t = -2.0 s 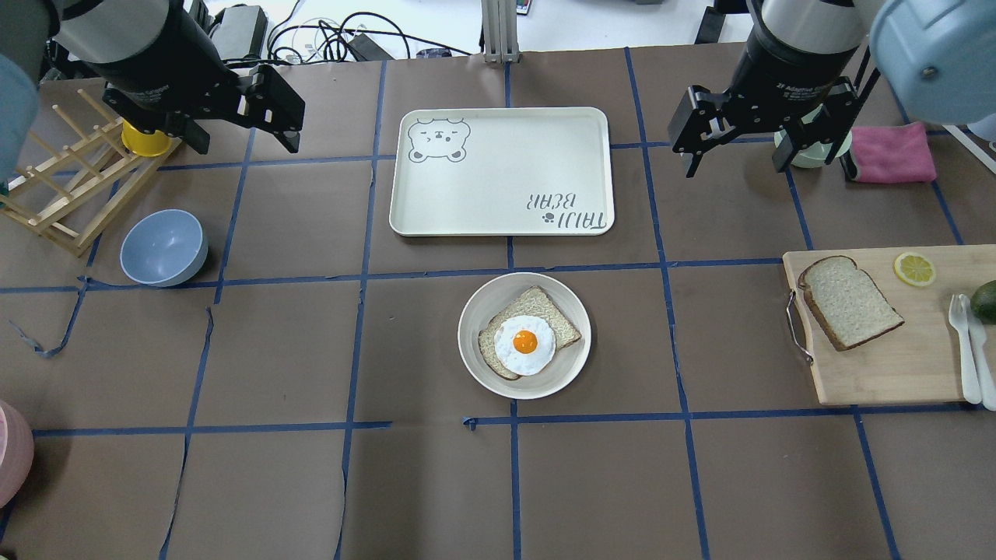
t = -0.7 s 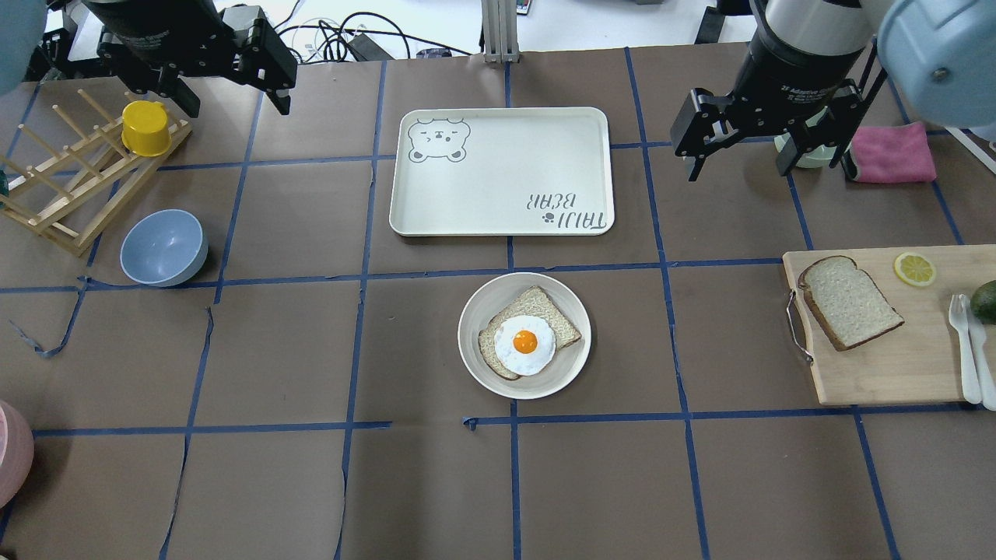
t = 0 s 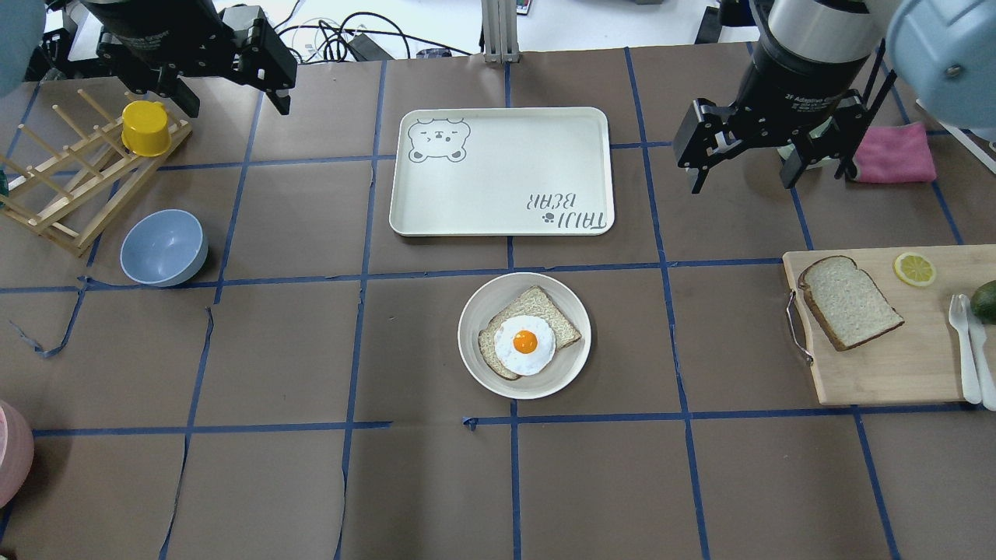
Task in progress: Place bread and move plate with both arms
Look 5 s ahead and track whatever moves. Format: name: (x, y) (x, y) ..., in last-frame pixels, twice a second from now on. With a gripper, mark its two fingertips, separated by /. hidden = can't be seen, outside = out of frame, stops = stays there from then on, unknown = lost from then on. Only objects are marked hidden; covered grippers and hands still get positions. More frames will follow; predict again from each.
robot's right gripper: (696, 186)/(781, 182) (697, 187)/(782, 183) (704, 188)/(789, 183) (733, 200)/(818, 194) (769, 216)/(845, 216) (790, 249)/(860, 244) (791, 273)/(854, 268) (800, 289)/(849, 285) (802, 298)/(844, 294) (812, 301)/(830, 300) (820, 296)/(827, 296)

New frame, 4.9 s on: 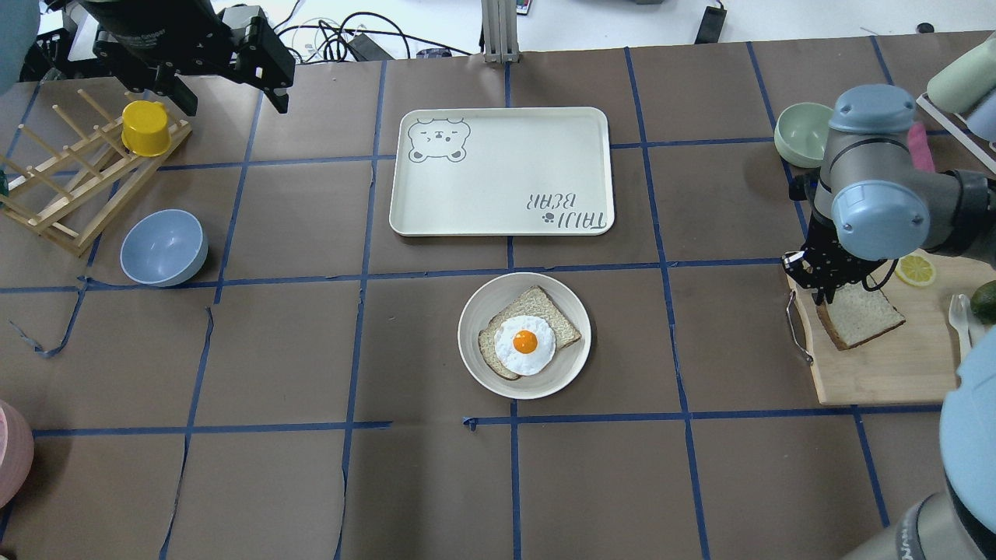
plain bread slice: (854, 306) (861, 293) (842, 281) (768, 269) (619, 293) (550, 315) (530, 330) stops
robot's left gripper: (198, 110)/(282, 107) (197, 109)/(281, 106) (196, 108)/(280, 105) (195, 108)/(280, 105) (196, 114)/(280, 111) (197, 119)/(281, 116) (200, 122)/(284, 119) (201, 122)/(284, 120) (200, 121)/(284, 118) (211, 132)/(293, 130) (255, 176)/(327, 177)
robot's right gripper: (819, 298)/(826, 298) (832, 281)/(839, 280) (837, 257)/(842, 256) (728, 242)/(733, 242) (580, 270)/(585, 272) (522, 290)/(526, 293) (512, 304)/(516, 306) (505, 295)/(523, 309) (507, 240)/(558, 271) (568, 196)/(634, 213) (613, 175)/(688, 175)

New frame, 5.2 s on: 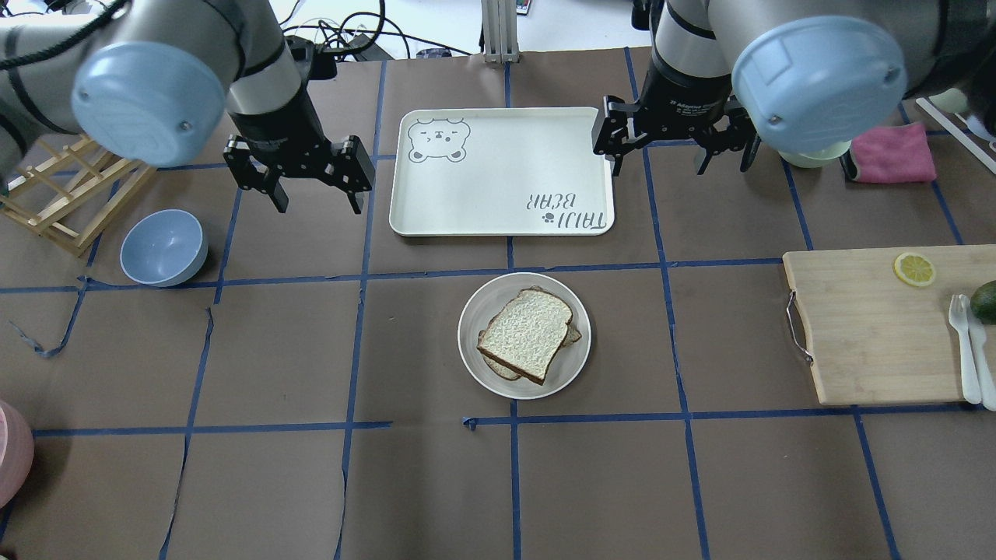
plain bread slice: (526, 334) (526, 334) (526, 334) (525, 334) (518, 334) (513, 331) (511, 313) (523, 256) (525, 188) (520, 152) (513, 155)
round white plate: (524, 334) (524, 334) (524, 334) (523, 335) (518, 336) (512, 331) (505, 312) (512, 258) (513, 191) (507, 153) (502, 157)
bread slice with fried egg: (528, 333) (528, 333) (528, 333) (526, 333) (521, 334) (515, 330) (508, 312) (512, 259) (513, 194) (507, 158) (504, 161)
robot's left gripper: (287, 208)/(356, 208) (374, 297)/(435, 286) (408, 344)/(463, 328) (421, 357)/(472, 343) (443, 359)/(463, 354) (450, 347)/(453, 346) (443, 327)/(445, 326) (449, 278)/(451, 277) (453, 212)/(455, 211) (450, 171)/(452, 169) (449, 184)/(451, 183)
robot's right gripper: (619, 169)/(695, 168) (648, 168)/(726, 160) (690, 173)/(771, 162) (713, 225)/(801, 215) (710, 226)/(796, 216) (713, 221)/(801, 210) (699, 194)/(787, 185) (680, 185)/(764, 180) stops

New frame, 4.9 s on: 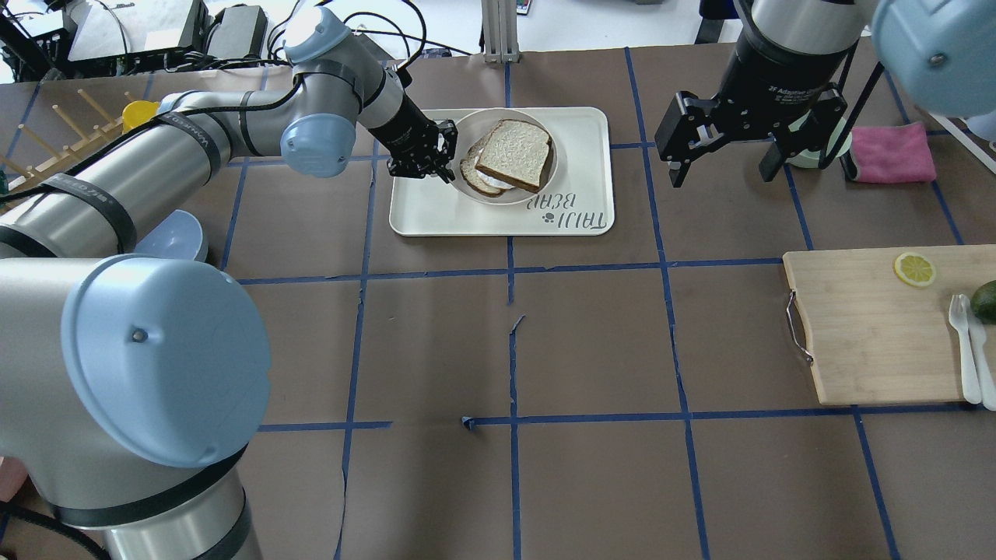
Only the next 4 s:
robot's left gripper: (448, 180)/(450, 179) (436, 189)/(457, 176) (383, 180)/(431, 154) (320, 181)/(386, 155) (257, 175)/(337, 163) (235, 175)/(318, 167) (232, 173)/(314, 168) (217, 170)/(301, 167) (213, 165)/(297, 162)
robot's right gripper: (678, 180)/(761, 176) (699, 197)/(786, 188) (695, 201)/(780, 194) (674, 180)/(756, 177) (666, 181)/(748, 180) (683, 183)/(765, 178) (695, 177)/(779, 170) (693, 177)/(776, 170) (693, 145)/(779, 138)

